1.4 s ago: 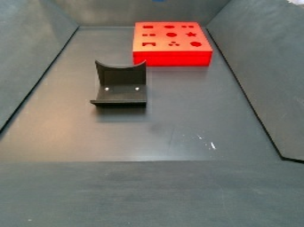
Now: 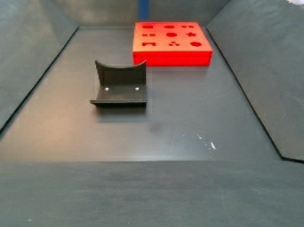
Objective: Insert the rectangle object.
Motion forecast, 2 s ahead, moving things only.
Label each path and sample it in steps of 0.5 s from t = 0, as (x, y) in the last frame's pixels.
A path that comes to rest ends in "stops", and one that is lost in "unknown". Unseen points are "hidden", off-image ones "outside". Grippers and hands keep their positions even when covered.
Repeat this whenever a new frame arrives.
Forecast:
blue rectangular peg: (143, 9) (145, 11) (148, 13) (150, 13) (152, 13)

